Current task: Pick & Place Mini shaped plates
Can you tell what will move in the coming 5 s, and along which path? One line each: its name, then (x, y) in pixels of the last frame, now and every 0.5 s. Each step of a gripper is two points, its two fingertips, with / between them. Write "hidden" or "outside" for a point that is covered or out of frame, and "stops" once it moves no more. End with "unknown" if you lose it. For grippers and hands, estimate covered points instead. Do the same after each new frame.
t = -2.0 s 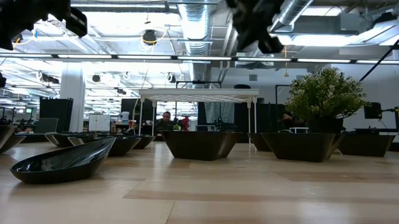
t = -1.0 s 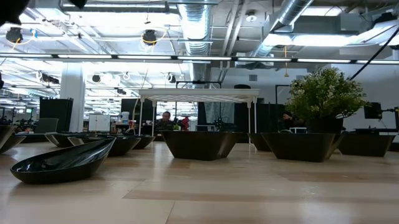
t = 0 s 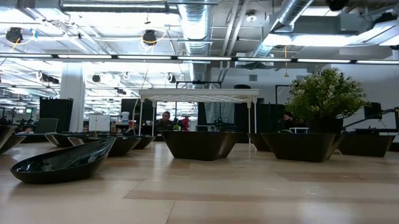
left gripper: outside outside outside outside (86, 24)/(107, 21) (74, 71)/(94, 62) (77, 94)/(95, 83) (77, 93)/(96, 82) (80, 91)/(100, 79) (92, 98)/(125, 74) (75, 116)/(106, 95)

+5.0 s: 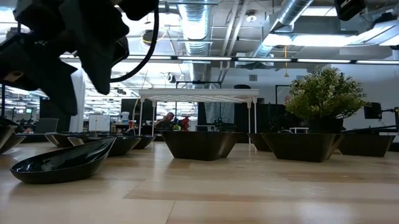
black teardrop-shaped mini plate: (64, 162) (64, 162) (64, 162) (64, 162) (83, 161) (95, 130) (164, 1) (189, 12) (195, 29) (192, 34) (190, 36)
left gripper: (75, 116)/(106, 95) (79, 130)/(107, 113) (74, 148)/(101, 136) (71, 153)/(97, 146) (80, 154)/(84, 154) (86, 128)/(90, 127) (152, 4)/(154, 2) (179, 16)/(181, 14) (188, 30)/(190, 28) (186, 32)/(188, 30) (185, 34)/(186, 32)
right gripper: outside outside outside outside outside outside outside outside outside (206, 2)/(211, 6) (201, 15)/(207, 19)

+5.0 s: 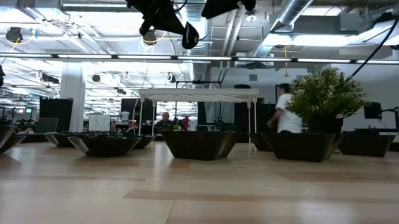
black teardrop-shaped mini plate: (190, 36) (190, 36) (191, 35) (192, 33) (194, 31) (195, 31) (196, 29) (196, 28) (197, 30) (209, 44) (229, 61)
left gripper: (185, 34)/(186, 32) (185, 34)/(186, 32) (186, 33)/(187, 30) (187, 31)/(188, 28) (188, 29)/(189, 26) (188, 28)/(189, 26) (189, 26)/(190, 24) (188, 25)/(192, 22) (184, 26)/(191, 18) (169, 21)/(177, 12) (151, 20)/(157, 11)
right gripper: (201, 15)/(207, 19) (200, 22)/(206, 27) (197, 25)/(203, 29) (195, 24)/(200, 28) (192, 23)/(197, 27) (194, 23)/(196, 26) (195, 23)/(197, 26) (195, 23)/(197, 25) (196, 26)/(198, 28) (211, 42)/(213, 43) (236, 60)/(238, 60)

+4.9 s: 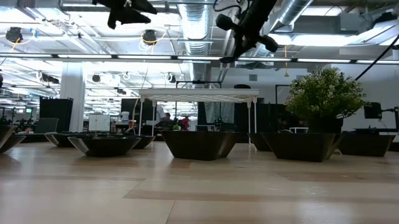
black teardrop-shaped mini plate: (227, 60) (239, 65) (241, 71) (239, 78) (240, 82) (241, 84) stops
left gripper: (151, 21)/(157, 12) (151, 16)/(155, 6) (146, 12)/(147, 2) (142, 15)/(141, 5) (142, 18)/(140, 7) (142, 17)/(140, 6) (142, 16)/(140, 5) (142, 15)/(140, 5) (141, 10)/(141, 6) stops
right gripper: (234, 58)/(236, 59) (246, 65)/(248, 65) (249, 72)/(251, 72) (246, 78)/(248, 78) (246, 82)/(249, 82) (248, 81)/(250, 81) (249, 65)/(251, 65) (258, 52)/(260, 52) (296, 49)/(299, 48) (311, 63)/(314, 62) (311, 89)/(315, 87)

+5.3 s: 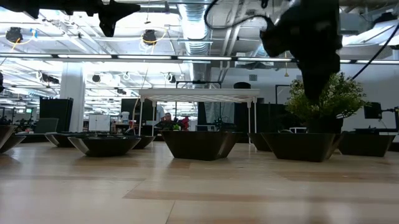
black square mini bowl: (302, 146) (302, 146) (300, 147) (312, 145) (315, 90) (275, 11) (227, 14) (208, 33) (204, 62) (201, 72) (200, 81)
right gripper: (311, 105)/(315, 103) (318, 140)/(325, 136) (319, 147)/(325, 146) (322, 142)/(327, 141) (317, 87)/(322, 86) (278, 11)/(282, 11) (236, 18)/(239, 20) (220, 36)/(222, 38) (214, 62)/(216, 64) (210, 72)/(213, 74) (209, 81)/(211, 82)

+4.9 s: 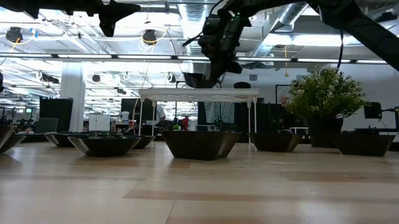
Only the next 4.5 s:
right gripper: (209, 81)/(212, 82) (207, 82)/(209, 83) (208, 85)/(211, 85) (210, 84)/(214, 86) (232, 52)/(235, 53) outside outside outside outside outside

